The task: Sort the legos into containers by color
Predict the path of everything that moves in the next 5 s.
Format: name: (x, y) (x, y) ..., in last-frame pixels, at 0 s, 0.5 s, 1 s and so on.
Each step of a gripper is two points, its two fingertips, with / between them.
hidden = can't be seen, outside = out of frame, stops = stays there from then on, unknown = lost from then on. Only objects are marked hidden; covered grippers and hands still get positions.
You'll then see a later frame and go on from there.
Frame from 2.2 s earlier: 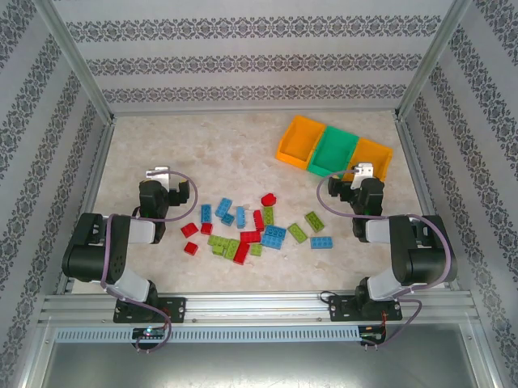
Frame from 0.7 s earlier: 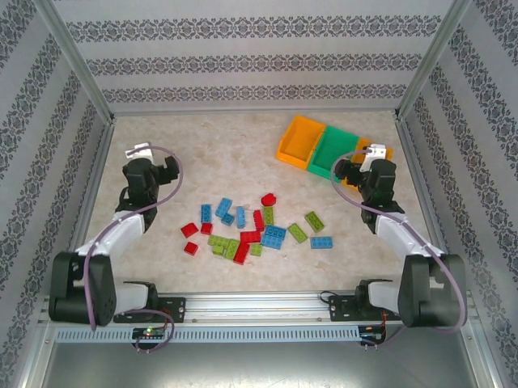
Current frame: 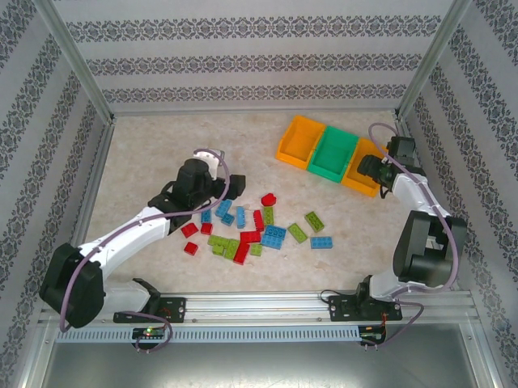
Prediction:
orange and green three-bin container: (333, 154) (333, 154) (317, 156) (301, 157) (295, 160) (288, 163) (282, 167) stops
lime green rectangular brick: (314, 221) (314, 221) (314, 221) (314, 221) (314, 221) (314, 221) (314, 221) (315, 219) (316, 216) (315, 202) (315, 186)
robot's left gripper: (214, 171)/(241, 177) (216, 179)/(243, 186) (206, 183)/(234, 188) (200, 184)/(228, 188) (195, 189)/(223, 193) (192, 193)/(221, 196) (194, 196)/(222, 199) (194, 196)/(223, 199) (194, 195)/(222, 199) (192, 198)/(221, 201) (188, 205)/(217, 207)
robot's right gripper: (365, 167)/(385, 177) (374, 172)/(391, 182) (369, 171)/(376, 174) (351, 170)/(354, 171) (333, 171)/(337, 171) (325, 169)/(348, 167) (303, 215)/(324, 209) (306, 222)/(322, 217) (310, 220)/(318, 217) (318, 176)/(326, 176) (310, 169)/(322, 169)

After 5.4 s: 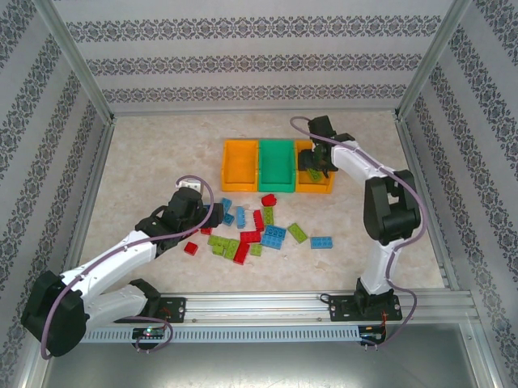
red rounded brick: (269, 200) (269, 200) hidden hidden hidden hidden hidden hidden hidden hidden (281, 169)
robot's left gripper: (189, 205)/(218, 208) (190, 205)/(219, 207) (190, 205)/(218, 207) (189, 205)/(218, 206) (188, 206)/(216, 208) (188, 207)/(216, 208) (187, 208)/(215, 209) (186, 208)/(215, 209) (187, 212)/(215, 214) (192, 214)/(220, 217) (208, 200)/(229, 206)
robot's right gripper: (305, 166)/(325, 166) (302, 170)/(326, 168) (265, 207)/(284, 200) (260, 204)/(279, 198) (257, 202)/(277, 199) (260, 198)/(280, 199) (266, 200)/(278, 200) (271, 194)/(282, 193) (274, 178)/(285, 178) (263, 175)/(286, 175) (271, 183)/(296, 182)

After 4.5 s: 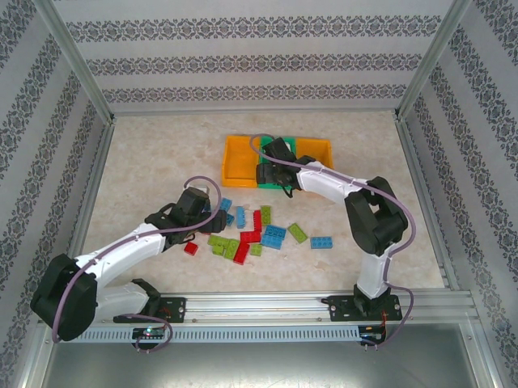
blue rectangular brick: (223, 208) hidden hidden hidden hidden hidden hidden hidden (232, 176) (231, 178) hidden
robot's left gripper: (192, 214)/(220, 217) (208, 201)/(229, 206) (215, 203)/(232, 209) (215, 204)/(230, 209) (221, 205)/(228, 208) (223, 182)/(231, 184) (229, 158)/(238, 160) (220, 163)/(240, 165) (201, 184)/(224, 185) (220, 203)/(240, 206) (234, 210)/(250, 213)
robot's right gripper: (263, 175)/(286, 175) (271, 183)/(296, 182) (296, 191)/(322, 193) (298, 192)/(324, 195) (298, 192)/(324, 195) (292, 193)/(316, 195) (283, 175)/(302, 177) (291, 174)/(296, 174) (287, 179)/(296, 179) (281, 172)/(303, 174) (296, 189)/(321, 192)

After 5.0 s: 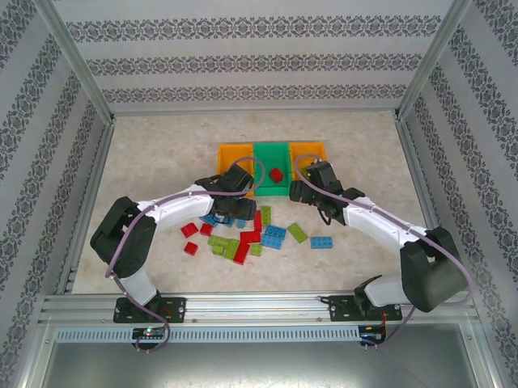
narrow blue brick: (241, 217) (241, 217) (241, 217) (241, 217) hidden hidden (242, 175) stops
robot's left gripper: (234, 210)/(250, 213) (236, 213)/(250, 215) (238, 214)/(249, 216) (241, 215)/(247, 216) (235, 177)/(241, 178) (227, 164)/(232, 164) (228, 163)/(243, 163) (216, 165)/(243, 166) (207, 170)/(235, 172) (206, 173)/(233, 175) (198, 178)/(226, 180)
robot's right gripper: (296, 189)/(321, 192) (303, 194)/(327, 198) (306, 194)/(331, 199) (309, 196)/(333, 201) (309, 203)/(333, 207) (293, 216)/(317, 215) (288, 228)/(311, 222) (287, 236)/(308, 225) (289, 246)/(304, 230) (295, 241)/(303, 233) (306, 216)/(314, 210)

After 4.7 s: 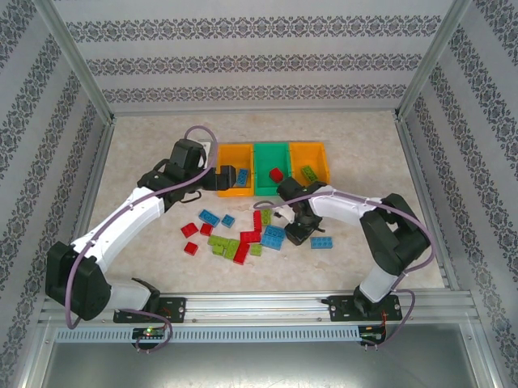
robot's left gripper: (203, 173)/(231, 174) (197, 182)/(225, 183) (190, 198)/(218, 199) (187, 207)/(215, 207) (192, 212)/(219, 218) (212, 209)/(235, 218) (221, 214)/(239, 223) (223, 214)/(238, 223) (225, 218)/(234, 224) (228, 206)/(235, 210) (230, 162)/(238, 165)
robot's right gripper: (297, 239)/(304, 232) (311, 200)/(320, 197) (306, 170)/(317, 170) (302, 168)/(319, 169) (300, 161)/(321, 163) (298, 169)/(319, 171) (298, 172)/(320, 173) (302, 171)/(324, 173) (303, 171)/(324, 173) (304, 175)/(326, 177) (291, 214)/(312, 210)

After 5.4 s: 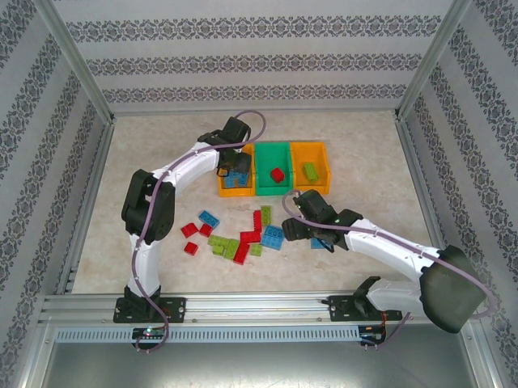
blue eight-stud brick: (321, 242) (321, 242) hidden hidden hidden hidden (205, 203) hidden (205, 203) (206, 188) (207, 179)
robot's left gripper: (229, 163)/(243, 166) (219, 165)/(246, 170) (214, 173)/(241, 178) (204, 178)/(233, 182) (196, 182)/(225, 186) (182, 189)/(211, 190) (173, 197)/(202, 196) (190, 205)/(212, 204) (201, 202)/(213, 200) (204, 201)/(210, 201) (212, 160)/(218, 159)
robot's right gripper: (289, 227)/(311, 222) (309, 235)/(336, 237) (309, 240)/(332, 243) (310, 240)/(327, 241) (274, 213)/(290, 212) (241, 203)/(256, 202) (234, 203)/(251, 200) (262, 213)/(283, 211) (276, 226)/(300, 223) (281, 225)/(308, 222) (281, 231)/(307, 226)

